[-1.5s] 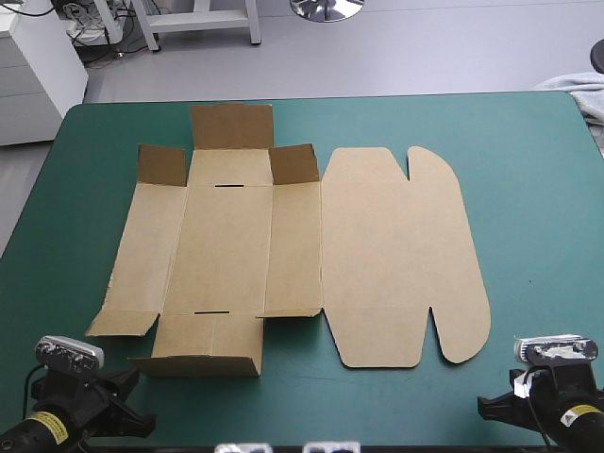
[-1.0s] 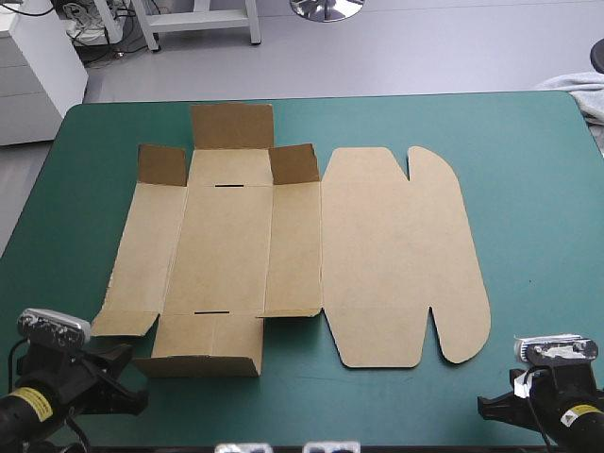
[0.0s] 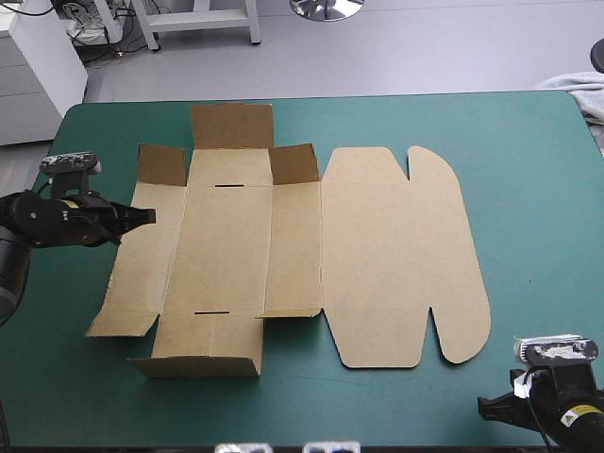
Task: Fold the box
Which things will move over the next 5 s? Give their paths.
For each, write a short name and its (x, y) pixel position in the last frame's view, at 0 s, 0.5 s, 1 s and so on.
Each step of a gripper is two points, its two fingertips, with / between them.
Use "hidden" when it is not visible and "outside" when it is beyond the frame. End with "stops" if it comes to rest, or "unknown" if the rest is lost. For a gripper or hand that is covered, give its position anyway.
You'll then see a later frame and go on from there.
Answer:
brown cardboard box: (295, 247) (295, 247) (295, 247) (296, 247) (297, 247) (297, 248) (296, 250) (289, 255) (308, 263) (335, 292) (361, 314)
left gripper: (115, 238)/(121, 243) (114, 246)/(104, 256) (113, 255)/(87, 270) (128, 256)/(100, 270) (148, 255)/(121, 266) (165, 254)/(141, 263) (160, 258)/(151, 263) (155, 228)/(151, 232) (183, 196)/(178, 197) (233, 187)/(228, 184) (309, 201)/(308, 196)

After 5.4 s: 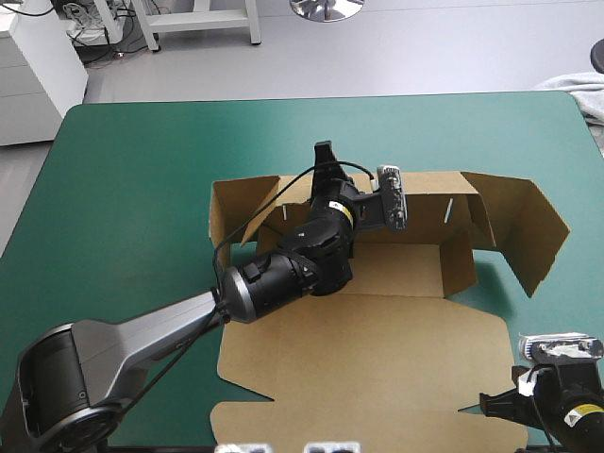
right gripper: (512, 370)/(518, 366) (526, 341)/(532, 336) (541, 248)/(546, 243) (529, 145)/(534, 141) (489, 168)/(494, 165) (484, 188)/(489, 188) (479, 209)/(484, 210) (472, 226)/(477, 227) (463, 236)/(474, 233) (457, 244)/(483, 237) (439, 241)/(477, 234)

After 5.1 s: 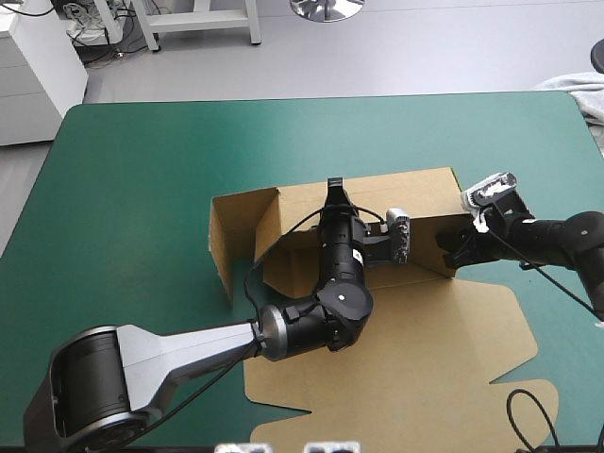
brown cardboard box: (376, 314) (377, 312) (377, 312) (384, 303) (391, 294) (397, 291) (401, 300) (395, 306) (361, 296) (343, 302) (329, 321)
left gripper: (339, 201)/(338, 195) (341, 208)/(340, 191) (339, 223)/(345, 192) (360, 228)/(371, 207) (380, 234)/(397, 222) (389, 228)/(422, 226) (309, 133)/(387, 130) (178, 93)/(258, 113) (95, 108)/(159, 126) (65, 127)/(114, 139) (68, 148)/(115, 158)
right gripper: (437, 239)/(475, 233) (449, 227)/(460, 229) (449, 227)/(459, 228) (456, 215)/(464, 216) (462, 203)/(470, 203) (465, 197)/(473, 198) (464, 203)/(471, 204) (451, 212)/(459, 213) (430, 197)/(438, 199) (421, 204)/(428, 206) (407, 235)/(414, 236)

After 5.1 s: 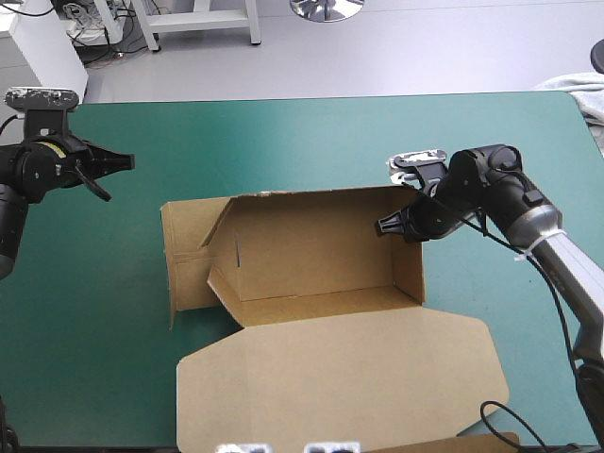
brown cardboard box: (327, 324) (329, 324) (329, 324) (329, 324) (329, 324) (330, 320) (336, 303) (334, 278) (325, 248) (324, 244) (325, 249)
left gripper: (68, 151)/(115, 160) (76, 156)/(122, 167) (79, 172)/(124, 178) (88, 185)/(120, 192) (97, 198)/(116, 206) (104, 205)/(112, 214) (105, 186)/(104, 200) (126, 168)/(123, 182) (163, 151)/(160, 161) (186, 146)/(185, 155) (205, 146)/(204, 154)
right gripper: (405, 239)/(412, 240) (390, 226)/(403, 225) (412, 170)/(427, 169) (404, 196)/(416, 194) (395, 221)/(406, 220) (390, 236)/(400, 235) (402, 209)/(411, 208) (410, 183)/(419, 184) (415, 158)/(423, 160) (412, 151)/(419, 154) (405, 152)/(414, 154)

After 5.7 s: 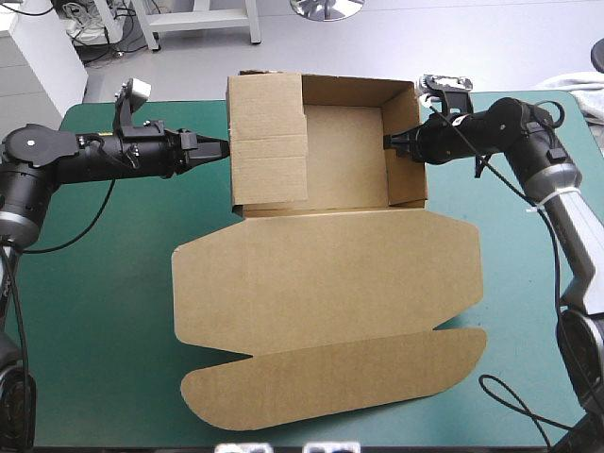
brown cardboard box: (327, 257) (310, 266) (293, 275) (295, 281) (320, 302) (315, 314) (305, 323) (304, 324) (308, 324) (311, 322) (312, 320)
left gripper: (229, 146)/(228, 152) (217, 162)/(209, 169) (204, 178)/(189, 187) (199, 193)/(188, 197) (226, 216)/(217, 219) (231, 229)/(223, 231) (231, 237)/(223, 239) (234, 237)/(226, 239) (256, 239)/(208, 237) (256, 233)/(207, 231) (227, 217)/(179, 212)
right gripper: (397, 152)/(406, 155) (379, 162)/(388, 165) (361, 172)/(369, 174) (360, 179)/(369, 182) (382, 201)/(391, 203) (380, 221)/(388, 221) (373, 237)/(380, 236) (373, 241)/(380, 240) (363, 244)/(397, 236) (360, 229)/(395, 221) (361, 210)/(396, 203)

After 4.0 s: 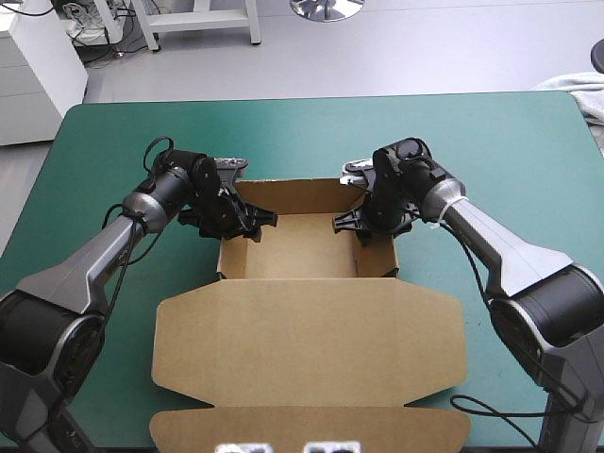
brown cardboard box: (309, 324) (311, 322) (312, 320) (312, 319) (311, 318) (312, 318) (319, 316) (363, 307) (456, 281) (521, 268) (530, 275)
left gripper: (258, 239)/(207, 237) (256, 233)/(207, 230) (224, 215)/(176, 210) (173, 191)/(126, 181) (131, 190)/(84, 177) (132, 277)/(89, 270) (132, 327)/(90, 323) (134, 330)/(94, 326) (137, 332)/(97, 328) stops
right gripper: (362, 244)/(398, 236) (360, 228)/(395, 220) (361, 209)/(396, 202) (363, 188)/(401, 182) (365, 178)/(402, 173) (369, 216)/(389, 212) (381, 241)/(389, 238) (417, 224)/(426, 221) outside outside outside

